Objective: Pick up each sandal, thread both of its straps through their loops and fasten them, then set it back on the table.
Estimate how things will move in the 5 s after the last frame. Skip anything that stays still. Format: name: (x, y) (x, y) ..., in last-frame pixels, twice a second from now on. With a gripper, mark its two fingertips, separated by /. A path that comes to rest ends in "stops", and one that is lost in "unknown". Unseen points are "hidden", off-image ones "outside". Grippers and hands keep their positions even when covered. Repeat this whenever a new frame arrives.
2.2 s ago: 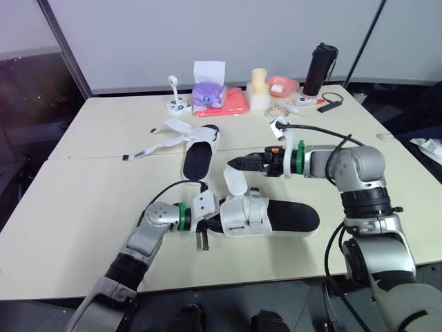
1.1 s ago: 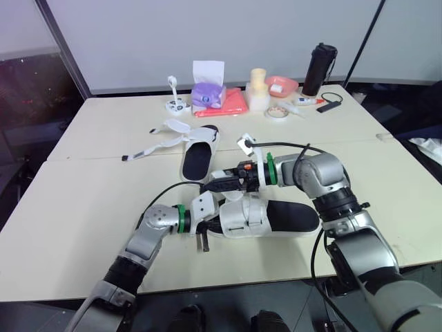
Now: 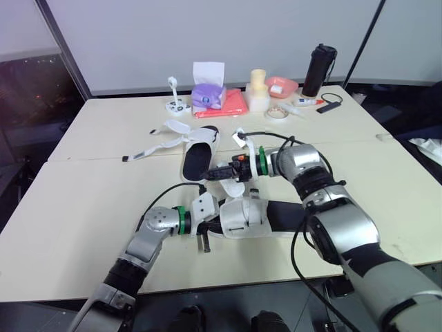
right gripper: (200, 175)/(202, 177) (199, 161)/(201, 164) (206, 155)/(208, 158) (219, 198)/(220, 196) (224, 241)/(227, 225) (264, 294)/(257, 255) (256, 291)/(255, 256) (236, 273)/(244, 248) (232, 255)/(236, 248) (230, 216)/(232, 214) (229, 216)/(231, 214)

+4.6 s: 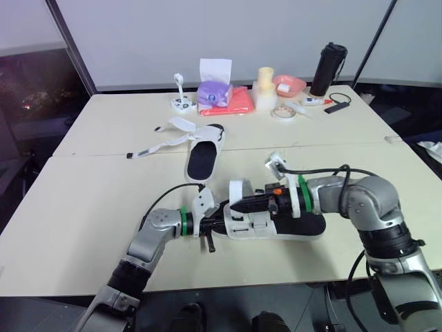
right gripper: (230, 207)/(231, 205) (229, 219)/(231, 216) (231, 216)/(233, 213) (234, 216)/(235, 214) (238, 241)/(240, 214) (240, 256)/(244, 216) (240, 258)/(245, 222) (240, 260)/(247, 227) (240, 262)/(248, 233) (234, 257)/(247, 230) (230, 250)/(244, 230)

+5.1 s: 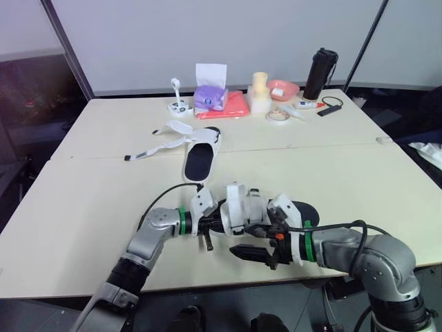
white sandal with black insole: (262, 218) (266, 219) (267, 219) (269, 220) (272, 223) stops
left gripper: (235, 220)/(235, 223) (238, 222)/(238, 225) (239, 222)/(239, 225) (240, 223)/(240, 227) (242, 225)/(242, 229) stops
right gripper: (229, 249)/(243, 230) (226, 253)/(234, 239) (236, 263)/(239, 259) (245, 291)/(247, 286) (241, 264)/(244, 260) (233, 216)/(236, 210) (234, 209)/(241, 195) (236, 202)/(243, 189) (236, 201)/(235, 195) (231, 199)/(231, 192) (235, 197)/(235, 191)

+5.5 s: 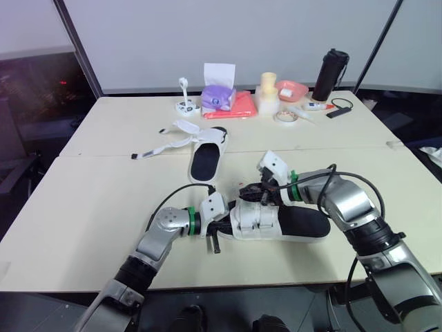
white sandal with black insole: (273, 221) (273, 221) (267, 219) (263, 218) (260, 219) (266, 213) (286, 193) (306, 174) (313, 170) stops
white sandal with black insole: (209, 154) (209, 154) (201, 154) (196, 154) (196, 154) (195, 153) (194, 153) (192, 153) (195, 153) stops
left gripper: (244, 224)/(244, 228) (244, 224)/(244, 228) (235, 222)/(235, 226) (220, 218)/(220, 221) (214, 212)/(214, 215) (213, 210)/(213, 213) (213, 209)/(213, 212) (213, 208)/(213, 211) (207, 194)/(207, 196) (200, 175)/(201, 178) (197, 151)/(201, 161)
right gripper: (239, 196)/(240, 190) (242, 192)/(249, 179) (258, 196)/(267, 175) (269, 208)/(271, 184) (250, 217)/(247, 200) (246, 207)/(242, 197) (272, 186)/(270, 175) (297, 165)/(298, 152) (283, 184)/(291, 164) (261, 206)/(277, 181) (246, 205)/(264, 181)

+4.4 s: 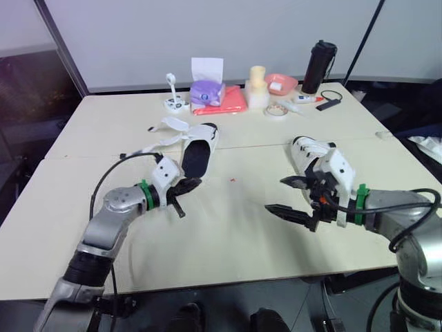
left gripper: (201, 179)/(201, 182) (198, 156)/(201, 165) (195, 138)/(199, 150) (197, 142)/(198, 148) (195, 143)/(195, 149) (189, 146)/(190, 157) (185, 141)/(190, 156) (178, 142)/(194, 153) (183, 142)/(198, 151) (191, 141)/(202, 149) (178, 142)/(189, 150)
right gripper: (264, 206)/(280, 181) (249, 205)/(266, 181) (237, 204)/(256, 181) (238, 204)/(258, 182) (239, 205)/(259, 182) (238, 207)/(257, 184) (237, 207)/(256, 184) (237, 206)/(257, 184) (239, 207)/(259, 185) (240, 207)/(260, 184) (238, 173)/(263, 159)

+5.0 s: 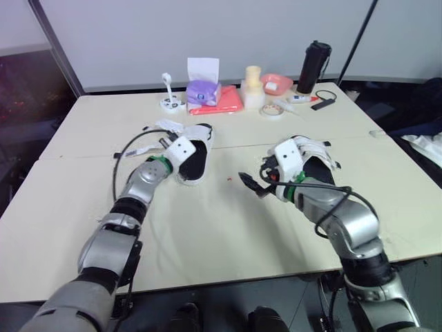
white sandal with black insole: (312, 169) (314, 170) (312, 170) (308, 169) (308, 169) (305, 168) (303, 168) (309, 169) (309, 169) (312, 170) (314, 170)
white sandal with black insole: (194, 153) (196, 153) (194, 153) (191, 153) (189, 154) (186, 162) (186, 179) (193, 178) (193, 178) (195, 177) (200, 184)
left gripper: (178, 142)/(189, 150) (160, 147)/(171, 156) (157, 147)/(175, 157) (166, 158)/(175, 164) (169, 165)/(173, 169) (168, 180)/(170, 183) (171, 203)/(171, 205) (171, 189)/(171, 192) (186, 158)/(191, 174) (194, 154)/(197, 169) (207, 161)/(208, 175)
right gripper: (238, 173)/(263, 159) (223, 176)/(241, 165) (218, 171)/(227, 163) (205, 174)/(210, 168) (198, 173)/(201, 169) (197, 181)/(199, 178) (202, 199)/(204, 196) (224, 182)/(227, 180) (230, 196)/(247, 178) (233, 194)/(251, 177) (241, 191)/(261, 173)

